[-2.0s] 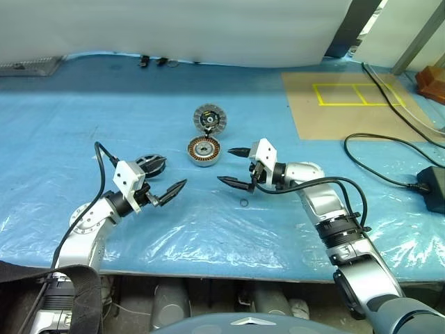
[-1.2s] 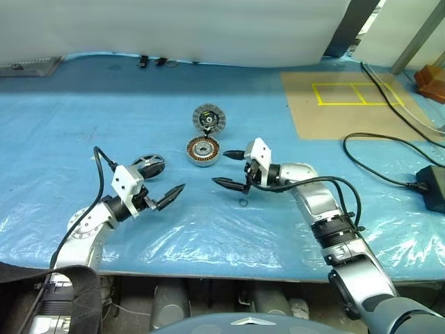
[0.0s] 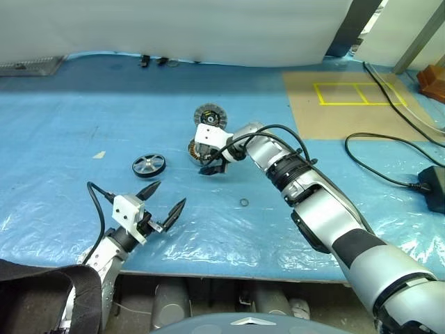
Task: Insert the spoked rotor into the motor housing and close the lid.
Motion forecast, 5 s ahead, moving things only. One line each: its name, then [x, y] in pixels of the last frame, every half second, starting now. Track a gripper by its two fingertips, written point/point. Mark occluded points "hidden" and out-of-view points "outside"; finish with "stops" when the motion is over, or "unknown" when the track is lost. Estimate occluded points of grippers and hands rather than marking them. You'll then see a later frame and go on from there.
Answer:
motor housing with copper coils: [204, 151] [205, 156] [206, 182] stops
round grey lid with circuit board: [209, 119] [207, 123] [202, 147] stops
small dark ring: [243, 202] [243, 202] [243, 204] [243, 204] [243, 204] [243, 204] [243, 204] [245, 205] [245, 205] [218, 202] [218, 202]
left gripper: [161, 181]/[186, 198] [163, 180]/[188, 197] [158, 184]/[184, 202] [164, 185]/[188, 205] [173, 185]/[194, 207] [176, 186]/[197, 210] [177, 187]/[197, 212] [177, 187]/[197, 212] [177, 186]/[197, 212] [176, 186]/[196, 212] [173, 186]/[194, 210]
right gripper: [202, 150]/[199, 172] [205, 156]/[202, 170] [208, 182]/[209, 197] [218, 183]/[217, 203] [232, 180]/[228, 207] [241, 187]/[235, 216] [243, 191]/[238, 216] [245, 195]/[242, 211] [247, 198]/[245, 210] [245, 201]/[245, 204] [229, 193]/[225, 207]

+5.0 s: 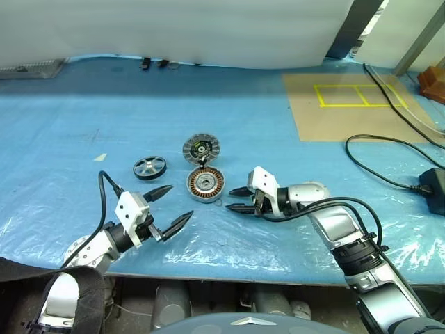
small dark ring: [218, 202] [218, 202] [218, 202] [218, 202] [218, 202] [218, 205] [211, 156] [202, 179] [204, 182] stops
left gripper: [173, 186]/[194, 210] [170, 194]/[193, 218] [170, 193]/[193, 217] [170, 193]/[193, 216] [170, 193]/[193, 217] [170, 191]/[193, 215] [170, 188]/[193, 212] [169, 191]/[192, 214] stops
right gripper: [229, 193]/[225, 207] [220, 202]/[217, 216] [221, 198]/[218, 211] [218, 198]/[215, 212] [217, 198]/[214, 208] [218, 200]/[217, 210] [211, 152]/[211, 160] [202, 175]/[201, 181] [203, 179]/[202, 185] [204, 178]/[204, 184] [207, 177]/[206, 184]

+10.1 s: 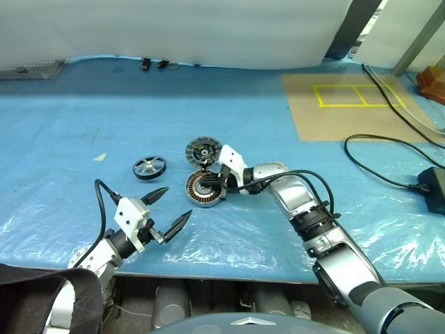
round grey lid with circuit board: [204, 152] [204, 152] [204, 152] [204, 152] [204, 152] [205, 152] [208, 152] [211, 152] stops
spoked rotor: [149, 168] [149, 168] [149, 168] [149, 168] [149, 168] [150, 167] [153, 167] [156, 167] [156, 168] [161, 166] [182, 166]
left gripper: [169, 187]/[193, 209] [168, 189]/[191, 211] [168, 187]/[192, 209] [166, 183]/[189, 204] [151, 164]/[171, 183] [140, 150]/[150, 165] [147, 147]/[152, 161] [153, 154]/[155, 168] [156, 156]/[156, 172] [160, 157]/[161, 171] [179, 159]/[180, 170]
right gripper: [200, 181]/[200, 184] [200, 186]/[200, 189] [195, 183]/[195, 186] [198, 182]/[198, 185] [197, 180]/[197, 183] [192, 174]/[192, 177] [194, 173]/[194, 176] [200, 172]/[200, 174] [201, 170]/[201, 172] [209, 168]/[209, 171] [222, 174]/[222, 177]

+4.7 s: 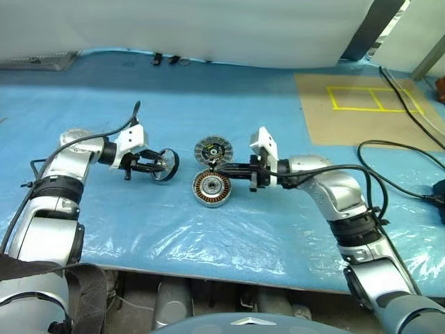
round grey lid with circuit board: [213, 152] [212, 151] [211, 151] [209, 150] [207, 150] [204, 149] [205, 149] [210, 150] [206, 151] [203, 153] [199, 154]
spoked rotor: [165, 165] [193, 166] [206, 171] [206, 176] [204, 179] [206, 181] [209, 182] [212, 184] stops
left gripper: [164, 157]/[165, 168] [188, 160]/[191, 171] [201, 165]/[203, 176] [201, 169]/[203, 180] [199, 171]/[201, 183] [198, 171]/[202, 186] [203, 170]/[206, 182] [212, 170]/[213, 173] [202, 172]/[203, 174] [189, 178]/[189, 181] [179, 173]/[179, 176]
right gripper: [214, 168]/[214, 170] [227, 179]/[227, 181] [232, 180]/[232, 183] [233, 179]/[233, 182] [233, 178]/[233, 181] [231, 175]/[231, 178] [229, 171]/[229, 174] [228, 167]/[228, 170] [223, 155]/[223, 157] [216, 142]/[216, 144] [204, 130]/[204, 132]

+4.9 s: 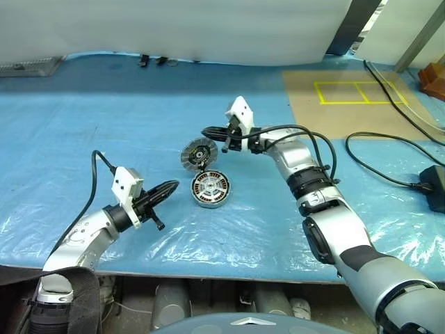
motor housing with copper coils: [210, 189] [212, 189] [215, 188] [216, 188] [219, 188] [220, 188] [219, 189] [216, 189] [214, 189] [211, 188] [209, 186]
round grey lid with circuit board: [199, 154] [202, 154] [206, 156] [210, 160] [217, 172] [221, 182] [220, 184] [217, 183] [215, 184] [212, 184] [209, 181]
left gripper: [178, 181]/[179, 183] [181, 144]/[182, 146] [195, 134]/[195, 137] [214, 142]/[214, 145] [231, 164]/[231, 167] [235, 180]/[235, 183] [229, 181]/[229, 184] [208, 183]/[208, 186] [187, 194]/[187, 196] [181, 198]/[182, 201] [181, 194]/[182, 197]
right gripper: [202, 131]/[202, 133] [216, 126]/[216, 128] [227, 143]/[227, 146] [236, 176]/[236, 179] [248, 189]/[248, 192] [245, 179]/[245, 182] [237, 168]/[237, 170] [222, 154]/[218, 167] [213, 163]/[208, 188] [208, 169]/[206, 192] [205, 167]/[202, 190]

